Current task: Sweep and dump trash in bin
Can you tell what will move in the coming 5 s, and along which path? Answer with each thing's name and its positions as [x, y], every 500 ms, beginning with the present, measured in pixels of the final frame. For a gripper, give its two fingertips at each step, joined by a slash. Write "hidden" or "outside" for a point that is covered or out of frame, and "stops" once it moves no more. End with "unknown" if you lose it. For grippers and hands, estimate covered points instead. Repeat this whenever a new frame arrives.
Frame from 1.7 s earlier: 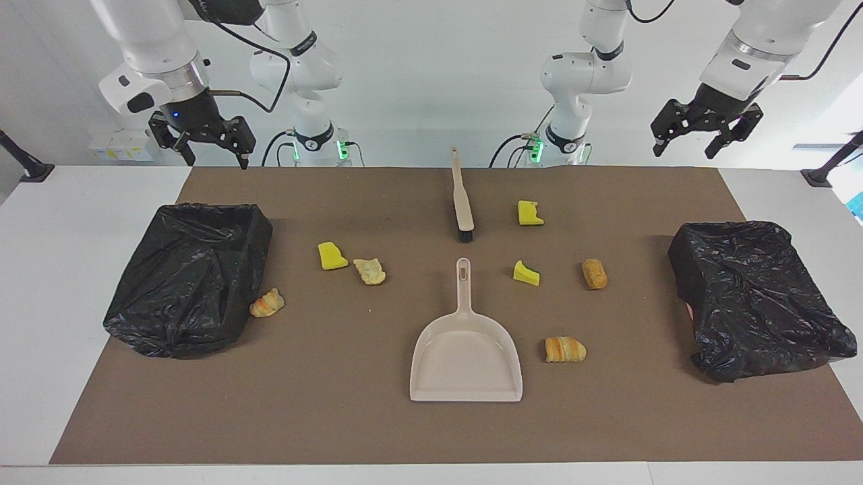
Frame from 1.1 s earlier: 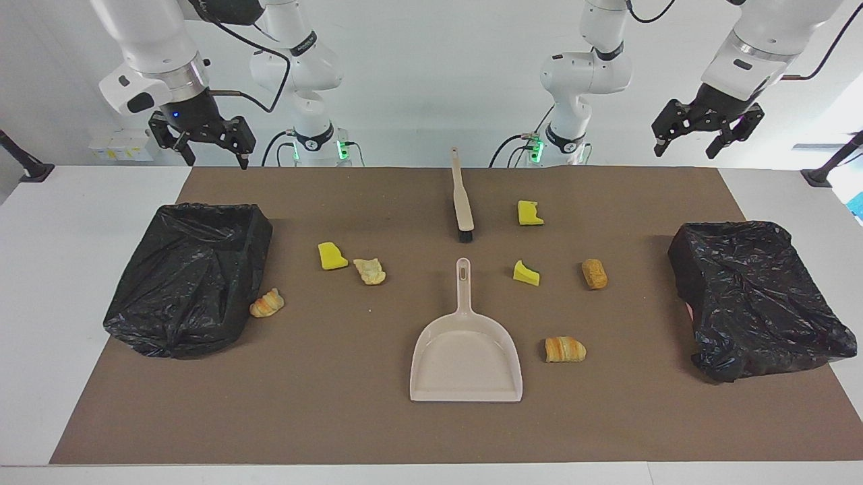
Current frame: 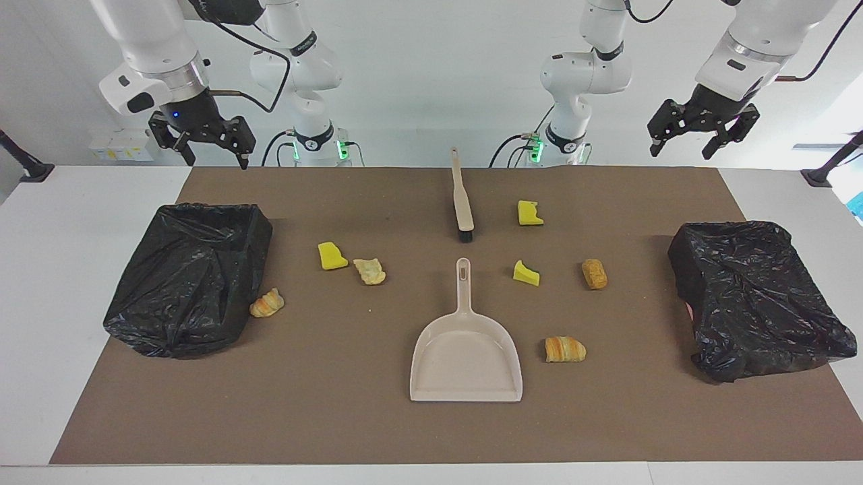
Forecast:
robot's left gripper: [657, 152]/[706, 154] [656, 153]/[704, 155] [652, 153]/[700, 155] [616, 156]/[662, 157] [543, 165]/[585, 164] [507, 167]/[546, 167] [474, 164]/[511, 162] [456, 165]/[490, 164] [448, 167]/[480, 165] stops
robot's right gripper: [194, 162]/[243, 166] [194, 162]/[243, 166] [194, 162]/[243, 166] [194, 162]/[243, 166] [189, 155]/[238, 159] [248, 204]/[295, 204] [334, 232]/[377, 233] [390, 262]/[431, 263] [435, 285]/[475, 286] [452, 286]/[473, 286] [452, 287]/[469, 287]

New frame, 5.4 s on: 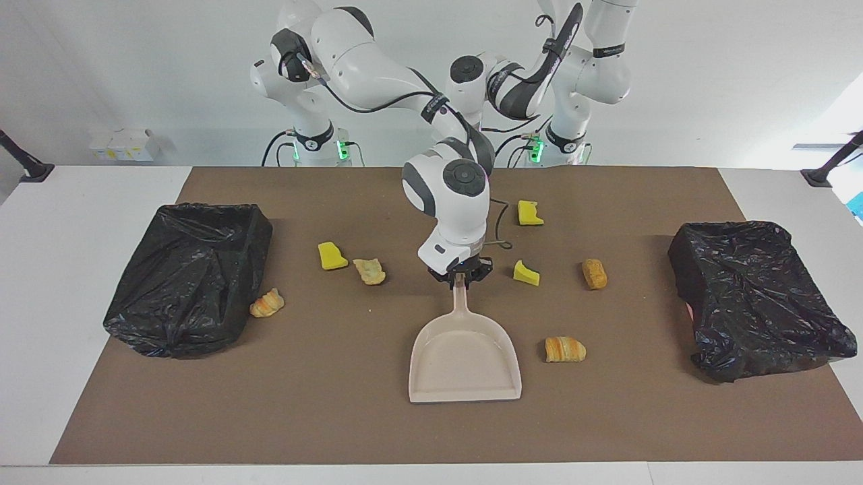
beige dustpan: [464, 352] [439, 351] [409, 339] [420, 302] [419, 280] [426, 273] [426, 256] [427, 261] [420, 260] [425, 260] [427, 260]
beige hand brush: hidden [468, 201] [486, 203] [542, 214] [565, 204] [565, 192] [544, 186] [527, 191] [522, 205] [533, 226] [550, 235]
yellow sponge piece: [530, 213] [530, 213] [530, 213] [530, 213] [530, 213] [530, 213] [530, 213] [530, 213] [520, 227] [520, 249] [525, 259]
robot's left gripper: [449, 173]/[468, 172] [453, 172]/[461, 172] [470, 170]/[479, 168] [520, 179]/[528, 175] [534, 173]/[542, 168] [527, 170]/[533, 163] [507, 171]/[511, 164] [491, 180]/[494, 173] [486, 191]/[490, 184] [496, 211]/[500, 204] [510, 212]/[517, 206]
robot's right gripper: [452, 288]/[465, 287] [436, 283]/[450, 282] [369, 267]/[383, 263] [370, 247]/[382, 240] [370, 227]/[381, 220] [377, 224]/[387, 217] [364, 236]/[369, 225] [368, 250]/[371, 239] [359, 261]/[359, 250] [366, 262]/[366, 252] [368, 262]/[368, 251]

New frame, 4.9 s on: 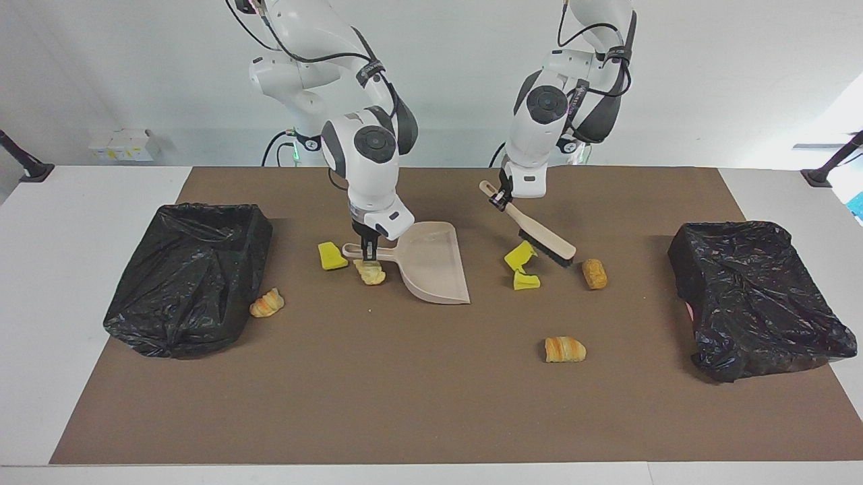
beige hand brush: [535, 230] [584, 248] [620, 263] [620, 268] [606, 267] [573, 264] [530, 254] [486, 240] [469, 235] [473, 239] [518, 257]
yellow sponge piece: [519, 256] [540, 265] [543, 267] [543, 267] [541, 267] [529, 267] [493, 260] [454, 254] [437, 252] stops
yellow and green sponge piece: [526, 280] [525, 284] [525, 284] [525, 284] [523, 285] [519, 288] [500, 287] [447, 279] [433, 277] stops
brown bread roll: [595, 273] [595, 273] [595, 273] [595, 273] [585, 272] [555, 268] [514, 258] [479, 249] [465, 247] stops
robot's left gripper: [500, 210]/[506, 204] [551, 216]/[559, 211] [596, 226]/[605, 223] [600, 233]/[610, 231] [587, 231]/[596, 230] [562, 228]/[572, 227] [526, 220]/[536, 220] [491, 206]/[500, 208] [475, 199]/[484, 202] [477, 201]/[487, 203] [520, 219]/[530, 221]

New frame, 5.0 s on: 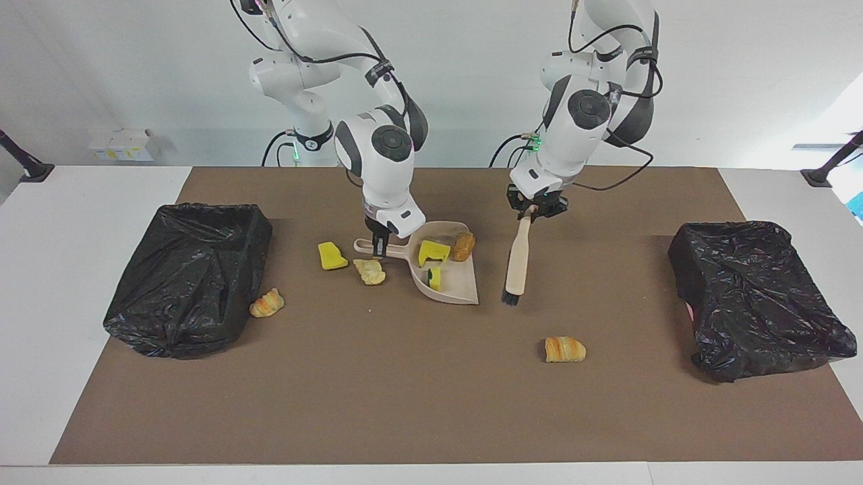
beige hand brush: [518, 257] [574, 281] [606, 317] [617, 341] [605, 344] [584, 330] [561, 300] [535, 279] [499, 261] [473, 248] [483, 248]
striped croissant piece: [565, 349] [565, 349] [565, 349] [565, 349] [561, 347] [546, 336] [522, 307] [499, 288] [467, 275] [445, 267] [446, 268]
robot's left gripper: [520, 219]/[530, 221] [578, 240]/[589, 243] [617, 276]/[629, 280] [637, 304]/[649, 308] [632, 308]/[642, 314] [616, 295]/[625, 302] [594, 273]/[601, 280] [563, 255]/[571, 261] [517, 232]/[524, 237] [484, 218]/[493, 221] [483, 213]/[493, 216]

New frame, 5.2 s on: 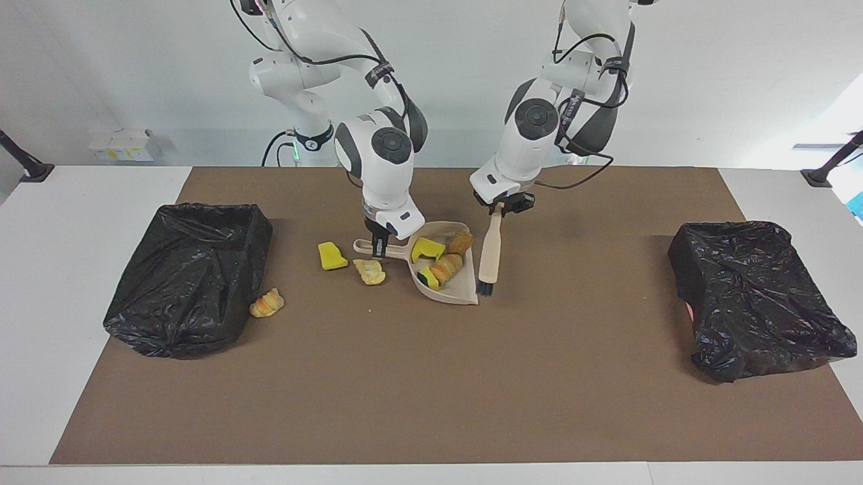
beige dustpan: [437, 260] [426, 264] [396, 256] [351, 251] [274, 250] [198, 249] [153, 245] [143, 245] [123, 236] [125, 237] [115, 230]
beige hand brush: [491, 248] [511, 228] [494, 204] [478, 192] [468, 189] [467, 190] [464, 191] [457, 189] stops
yellow sponge piece: [427, 249] [418, 251] [388, 243] [343, 238] [266, 234] [191, 232] [152, 226] [171, 232] [181, 234] stops
yellow and green sponge piece: [427, 278] [416, 282] [384, 275] [338, 271] [257, 271] [175, 269] [133, 262] [147, 266] [133, 260] [140, 261] [144, 260]
brown bread roll: [460, 244] [452, 248] [424, 238] [382, 230] [308, 228] [235, 229] [200, 232] [226, 238] [217, 236] stops
striped croissant piece: [446, 268] [436, 271] [407, 264] [363, 259] [285, 257] [207, 256] [166, 255] [186, 263] stops
robot's left gripper: [491, 213]/[501, 215] [502, 191]/[512, 191] [487, 167]/[496, 167] [467, 156]/[476, 156] [457, 158]/[466, 158] [455, 160]/[463, 160] [453, 160]/[462, 159] [446, 159]/[468, 158] [437, 158]/[468, 157] [457, 170]/[490, 168] [480, 174]/[517, 174]
robot's right gripper: [378, 259]/[379, 248] [367, 258]/[368, 248] [330, 251]/[332, 239] [281, 250]/[284, 237] [191, 246]/[196, 233] [104, 235]/[112, 223] [61, 218]/[71, 206] [57, 208]/[66, 196] [22, 186]/[32, 174] [46, 197]/[54, 185] [28, 176]/[34, 163]

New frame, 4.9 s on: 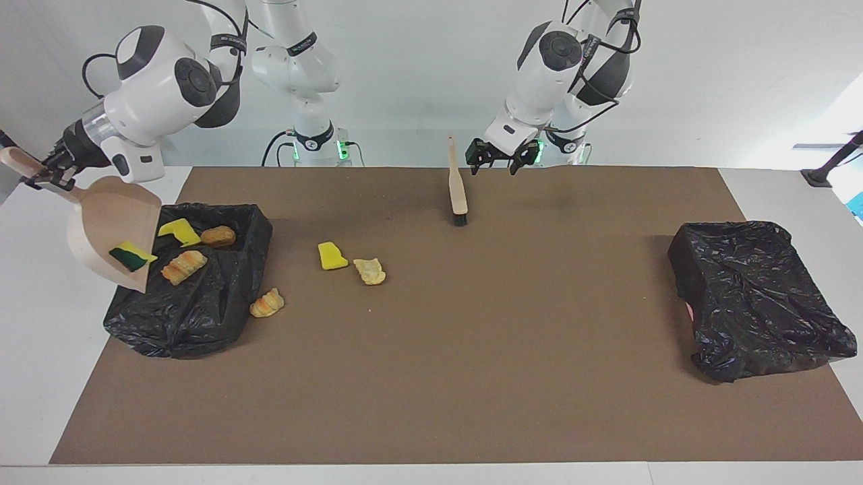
beige dustpan: [109, 229] [128, 232] [125, 225] [188, 229] [257, 246] [316, 268] [378, 294] [437, 320] [461, 338] [473, 348] [473, 348]
yellow and green sponge piece: [132, 256] [171, 270] [186, 279] stops
robot's left gripper: [474, 173]/[510, 173] [507, 180]/[547, 181] [568, 180]/[614, 184] [613, 169]/[661, 174] [630, 166]/[680, 171] stops
robot's right gripper: [34, 185]/[40, 173] [62, 194]/[66, 181] [34, 171]/[41, 158] [113, 186]/[122, 175] [186, 196]/[198, 188] [270, 205]/[284, 200] [352, 228]/[365, 225] [431, 253]/[444, 252] [462, 282]/[474, 281] [453, 280]/[486, 279] [434, 259]/[474, 258]

